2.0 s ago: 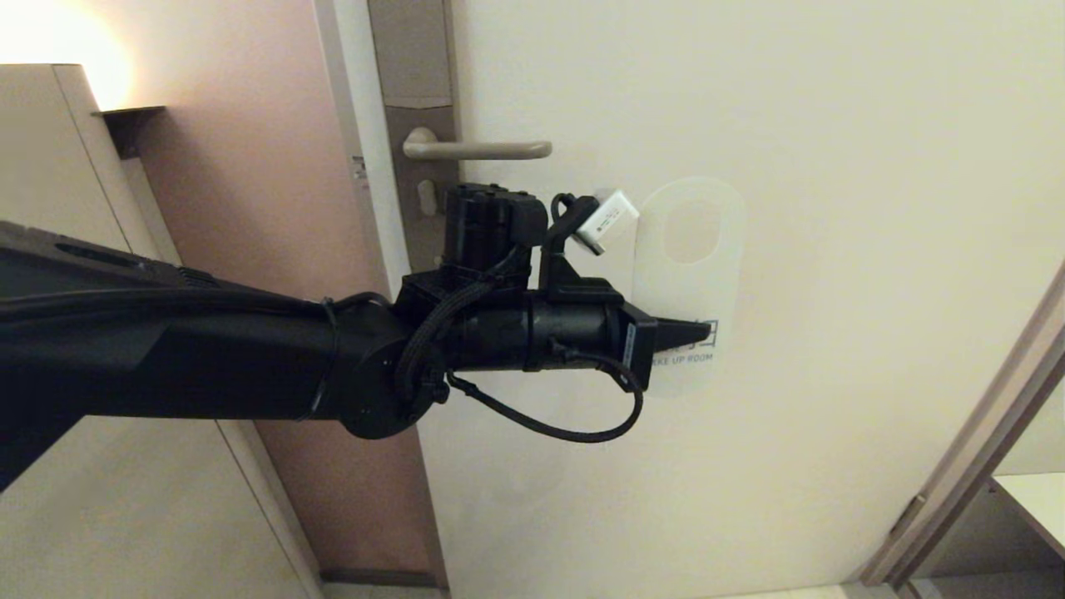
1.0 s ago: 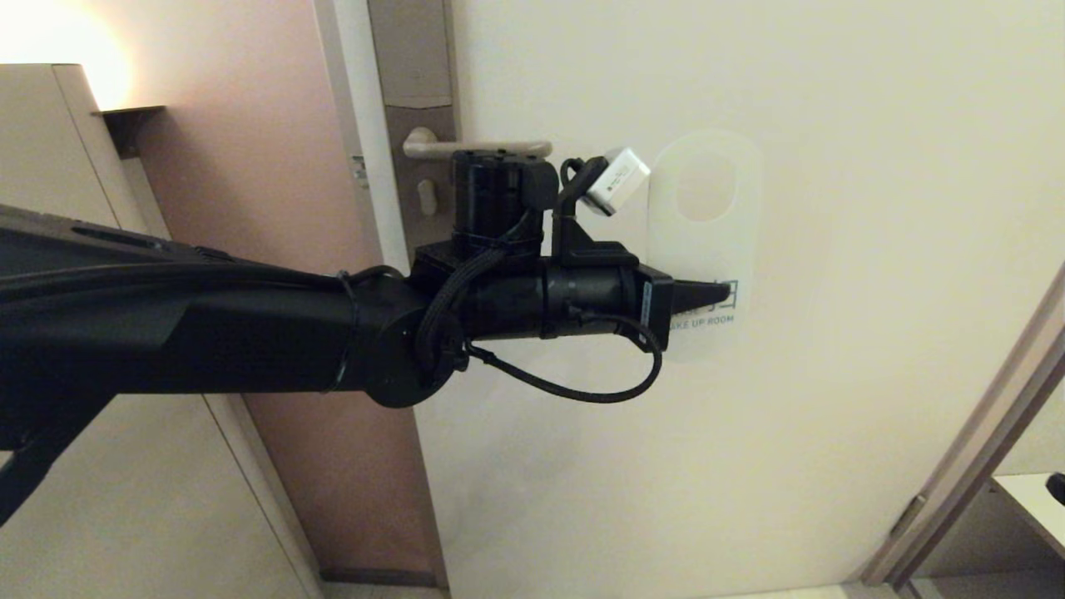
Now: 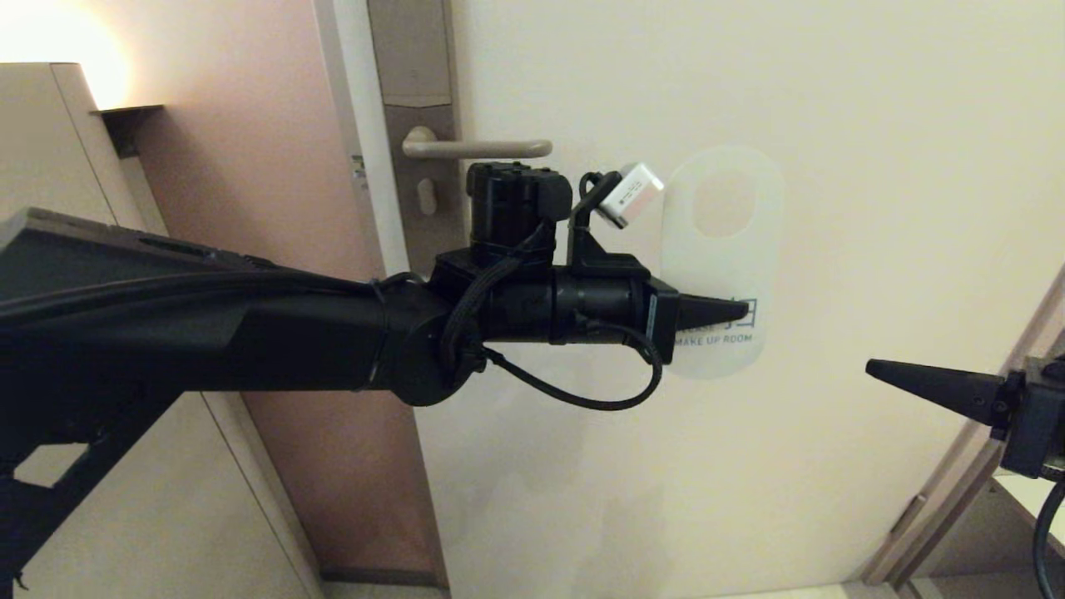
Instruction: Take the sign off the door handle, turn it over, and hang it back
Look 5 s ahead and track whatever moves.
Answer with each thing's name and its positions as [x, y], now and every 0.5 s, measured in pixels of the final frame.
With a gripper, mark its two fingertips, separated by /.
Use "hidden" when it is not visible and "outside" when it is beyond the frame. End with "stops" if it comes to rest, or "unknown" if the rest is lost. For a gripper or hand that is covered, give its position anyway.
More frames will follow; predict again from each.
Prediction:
door hanger sign: [724, 261] [743, 260] [763, 258] [783, 253] [806, 246] [840, 241] [853, 246] [858, 269] [866, 281] [873, 287] [874, 289]
robot's left gripper: [732, 320]/[734, 321] [745, 304]/[747, 305] [770, 316]/[773, 317] [799, 318]/[801, 319] [815, 314]/[818, 315] [853, 314]/[856, 315] [877, 310]/[880, 311] [873, 328]/[876, 329] [882, 350]/[885, 351] [886, 355]/[890, 356] [887, 356]/[891, 357]
robot's right gripper: [868, 362]/[870, 361] [845, 375]/[862, 363] [838, 359]/[852, 339] [830, 342]/[839, 318] [835, 354]/[839, 321] [835, 389]/[839, 334] [840, 389]/[843, 333] [840, 398]/[843, 340] [849, 413]/[850, 351] [853, 419]/[853, 354] [852, 403]/[853, 366]

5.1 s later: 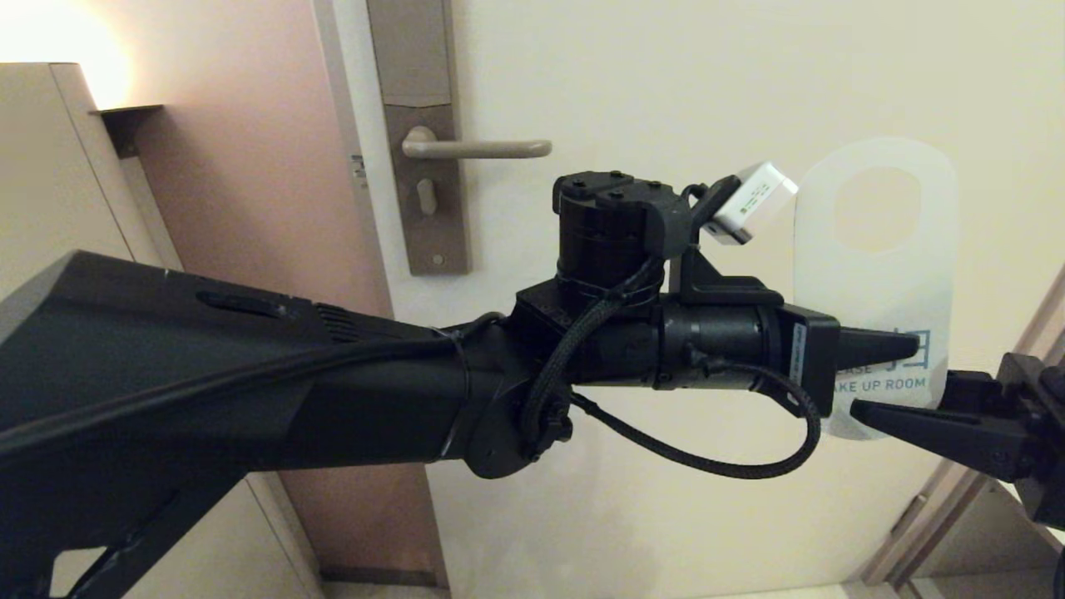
door hanger sign: [874, 289] [875, 286] [877, 287] [870, 289] [867, 289] [867, 289] [867, 289] [867, 290] [873, 296] [883, 295] [898, 295]
robot's left gripper: [887, 357]/[890, 358] [890, 361]/[894, 362] [882, 358]/[903, 365] [850, 350]/[940, 381] [810, 345]/[916, 383] [757, 328]/[859, 360] [715, 314]/[813, 342] [650, 279]/[733, 312] [596, 234]/[645, 248] [540, 232]/[541, 233] [456, 265]/[457, 265]
robot's right gripper: [853, 400]/[853, 368] [855, 385]/[855, 382] [854, 384]/[854, 383] [851, 388]/[851, 387] [850, 389]/[850, 388] [849, 388]/[849, 387] [849, 387]/[849, 386] [850, 387]/[850, 386] [855, 391]/[855, 390] [864, 388]/[864, 387] [872, 396]/[872, 395]

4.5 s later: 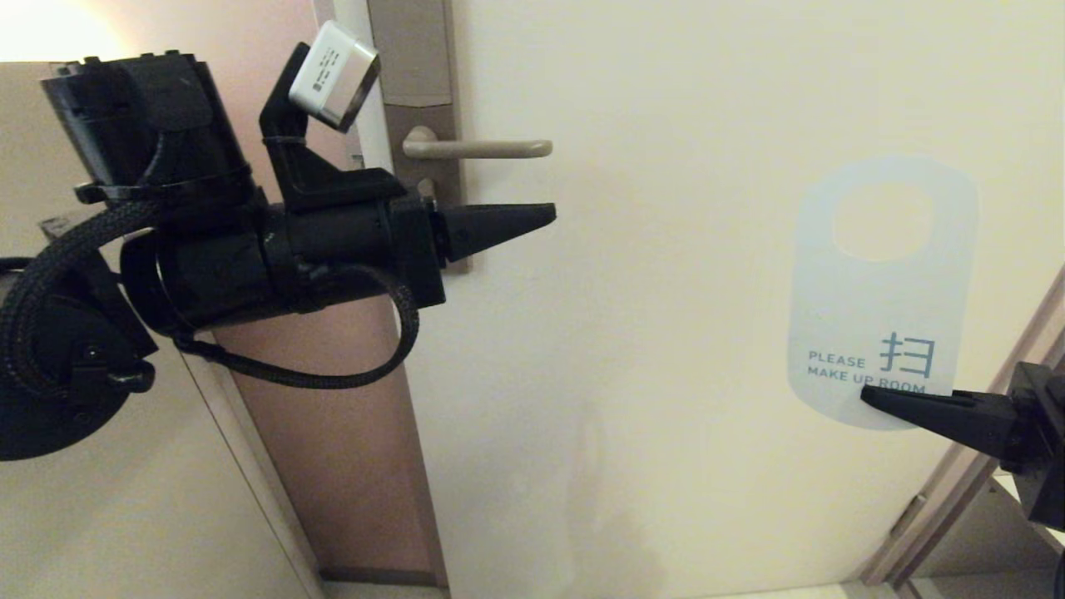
door hanger sign: [882, 295] [897, 295] [911, 296] [942, 293] [981, 293] [1004, 301] [1016, 312] [1028, 323] [1014, 289] [986, 232] [948, 197]
robot's left gripper: [548, 231]/[549, 232] [462, 265]/[463, 266] [355, 304]/[356, 305] [241, 376]/[243, 376] [165, 492]/[167, 492] [107, 589]/[109, 590] outside outside stops
robot's right gripper: [864, 388]/[864, 387] [870, 397]/[871, 396] [888, 388]/[889, 387] [908, 386]/[908, 385] [947, 383]/[947, 382] [974, 403]/[975, 402] [989, 418]/[990, 417] [987, 424]/[988, 423] [972, 413]/[972, 412] [959, 322]/[960, 322] [914, 299]/[915, 298]

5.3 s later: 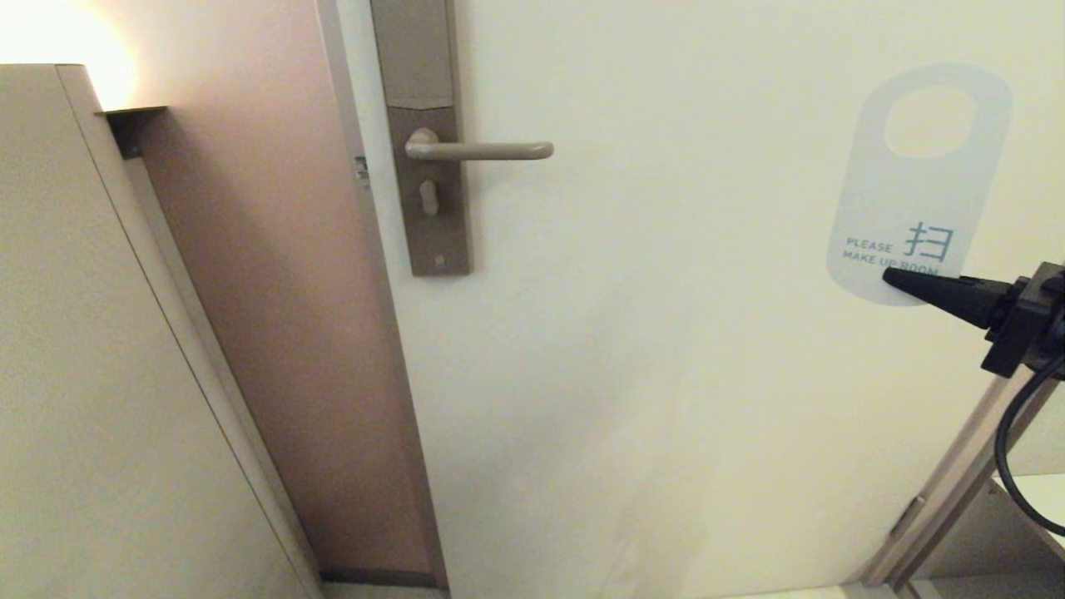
door hanger sign: [917, 186] [839, 190] [795, 198] [753, 181] [699, 168] [652, 166] [620, 162] [607, 155] [579, 170] [579, 184] [611, 177]
robot's right gripper: [885, 271]/[887, 271] [816, 268]/[817, 268] [779, 277]/[780, 276] [743, 264]/[744, 263] [691, 255]/[692, 254] [646, 255]/[647, 254] [625, 231]/[626, 230] [616, 227]/[618, 226] [594, 241]/[595, 240] [603, 247]/[604, 246] [624, 243]/[625, 242]

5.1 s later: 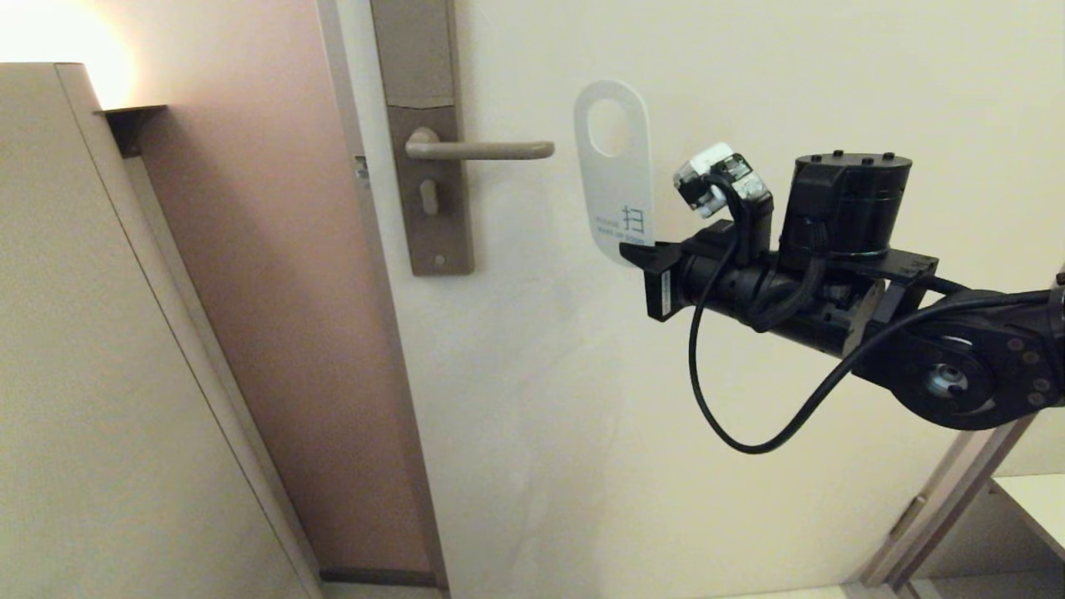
door hanger sign: [616, 176] [598, 180] [577, 186] [550, 190] [520, 200] [504, 208] [488, 210] stops
robot's right gripper: [624, 243]/[625, 242] [612, 248]/[613, 247] [590, 248]/[591, 247] [564, 252]/[565, 251] [531, 266]/[532, 265] [509, 275]/[510, 274] [498, 284]/[516, 268] [484, 297]/[535, 252] [492, 286]/[557, 230] [516, 271]/[583, 215] [537, 251]/[560, 231]

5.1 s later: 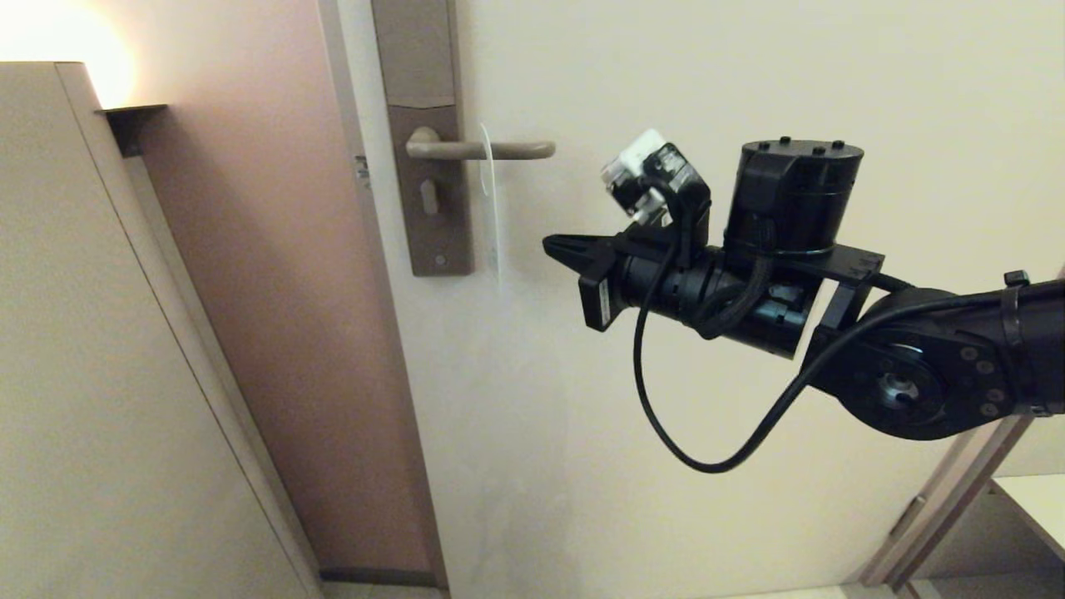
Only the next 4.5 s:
robot's right gripper: [543, 241]/[553, 232] [541, 208]/[542, 206] [516, 195]/[517, 194] [471, 187]/[472, 186] [420, 202]/[422, 201] [415, 203]/[417, 202] [416, 194]/[418, 193] [458, 170]/[460, 169] [521, 188]/[523, 187] [504, 224]/[505, 222]

